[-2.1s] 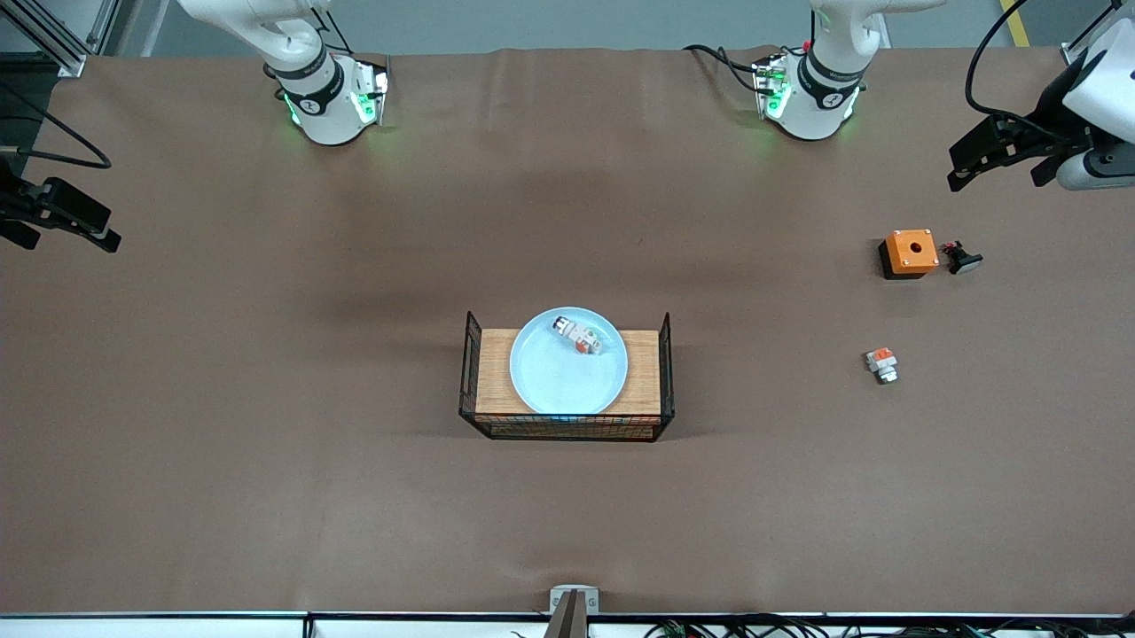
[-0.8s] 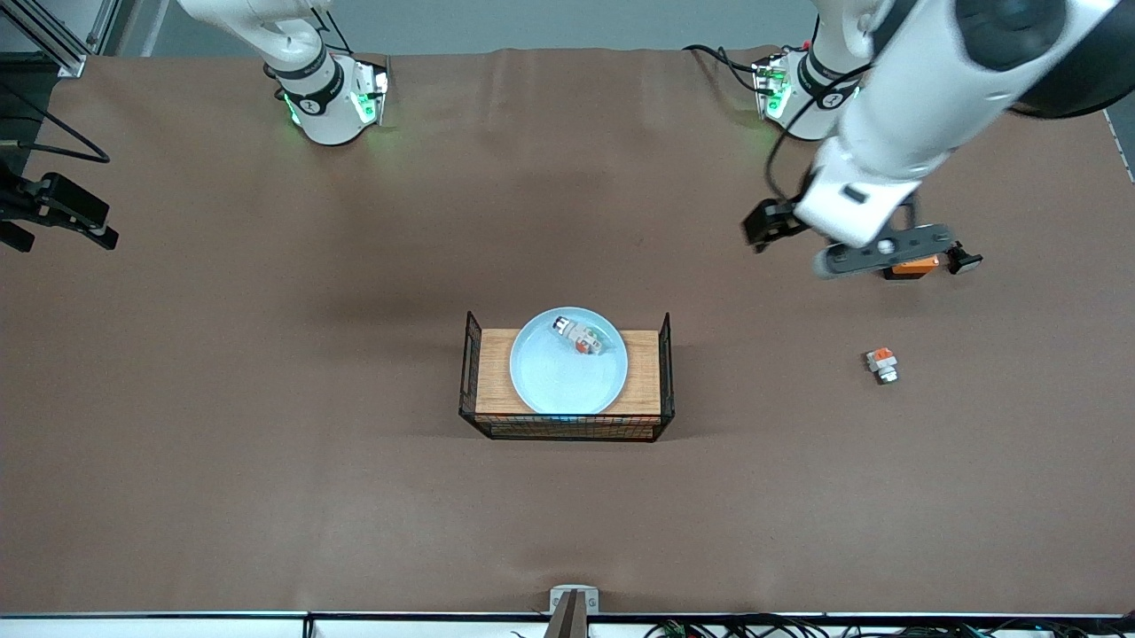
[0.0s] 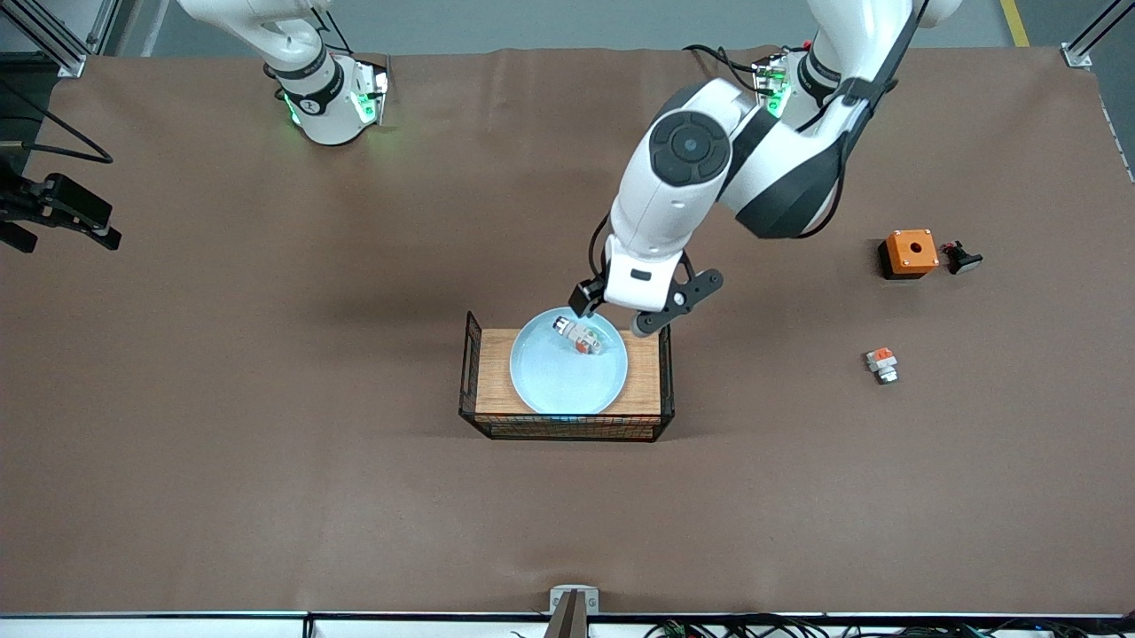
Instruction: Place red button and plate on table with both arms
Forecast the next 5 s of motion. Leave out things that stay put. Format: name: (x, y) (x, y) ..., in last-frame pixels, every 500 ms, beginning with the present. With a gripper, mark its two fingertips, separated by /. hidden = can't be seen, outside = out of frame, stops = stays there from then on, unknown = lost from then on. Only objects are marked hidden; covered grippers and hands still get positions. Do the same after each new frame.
red push button with white body: (578, 335) (578, 335) (578, 335) (578, 333) (588, 331) (631, 331) (790, 333) (920, 352) (957, 365) (942, 370) (938, 370)
robot's left gripper: (587, 310)/(635, 280) (576, 332)/(619, 300) (570, 347)/(604, 316) (569, 355)/(599, 329) (577, 351)/(590, 338) (625, 346)/(642, 333) (800, 358)/(818, 346) (931, 376)/(949, 367) (954, 383)/(969, 378) (937, 382)/(952, 378) (932, 388)/(970, 379)
robot's right gripper: (38, 246)/(115, 244) (59, 249)/(136, 244) (139, 243)/(214, 236) (256, 233)/(321, 246) (372, 238)/(421, 271) (434, 254)/(477, 291) (516, 258)/(543, 301) (549, 271)/(563, 316) (551, 282)/(563, 325) (557, 295)/(566, 325) (559, 299)/(566, 322)

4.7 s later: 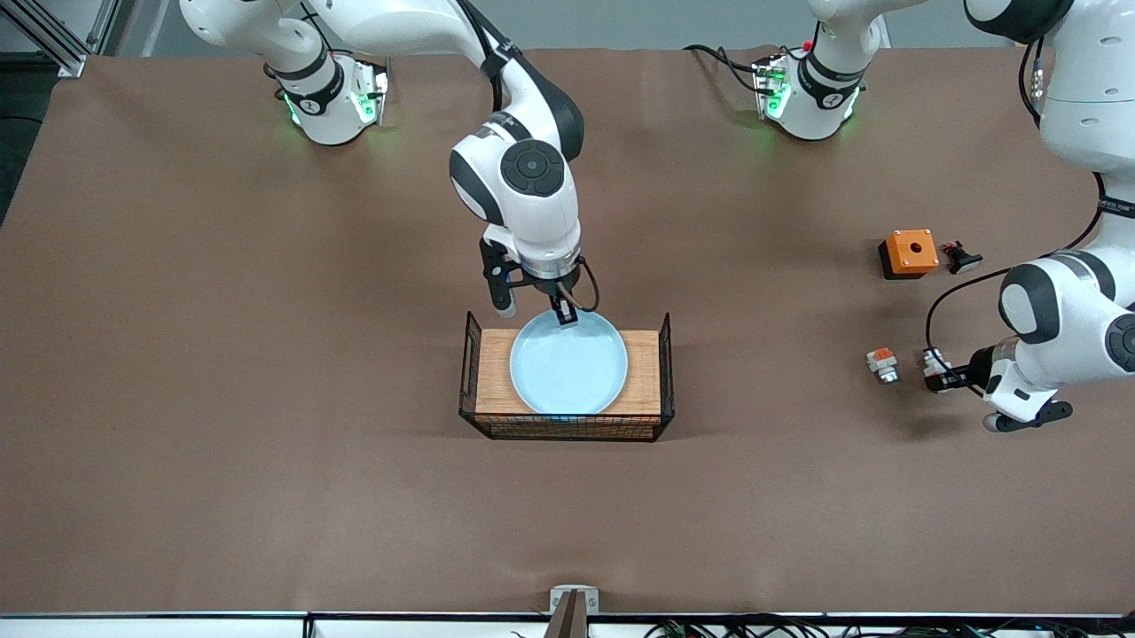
light blue plate: (569, 363) (569, 363) (571, 362) (580, 361) (582, 349) (556, 303) (430, 302) (305, 304) (220, 344) (240, 358) (254, 362)
robot's left gripper: (931, 384)/(954, 378) (938, 386)/(986, 376) (961, 359)/(1018, 350) (965, 334)/(1030, 330) (950, 301)/(1017, 289) (984, 254)/(1056, 240) (977, 201)/(1053, 187) (954, 180)/(1029, 170) (949, 181)/(1025, 175) (950, 184)/(1026, 179) (955, 189)/(1031, 182)
robot's right gripper: (559, 298)/(566, 323) (560, 301)/(566, 319) (564, 308)/(566, 314) (567, 311)/(567, 312) (569, 306)/(569, 307) (532, 246)/(533, 247) (405, 225)/(406, 226) (240, 271)/(242, 272) (155, 338)/(156, 338) (188, 357)/(190, 357) (200, 361)/(201, 361)

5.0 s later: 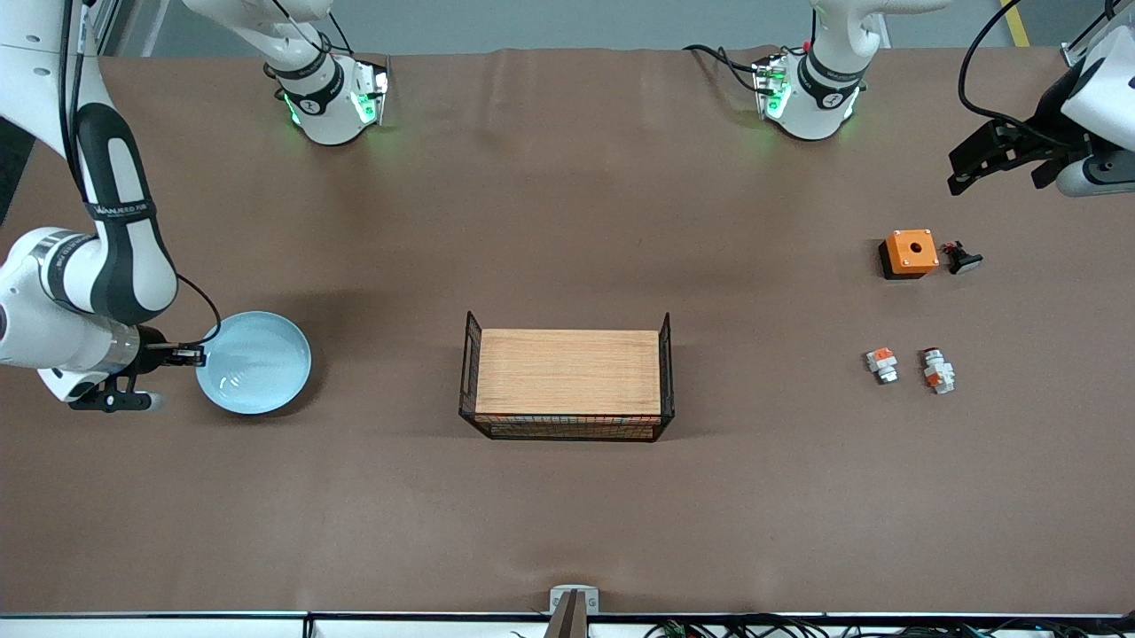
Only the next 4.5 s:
light blue plate: (254, 362) (264, 372) (268, 376) stops
robot's right gripper: (199, 360)/(200, 360) (210, 369)/(211, 369) (218, 375)/(220, 375) (210, 373)/(228, 374) (176, 373)/(223, 373) (185, 344)/(236, 348) (147, 311)/(204, 313) (68, 256)/(138, 257) (58, 251)/(129, 252) (45, 239)/(117, 241)

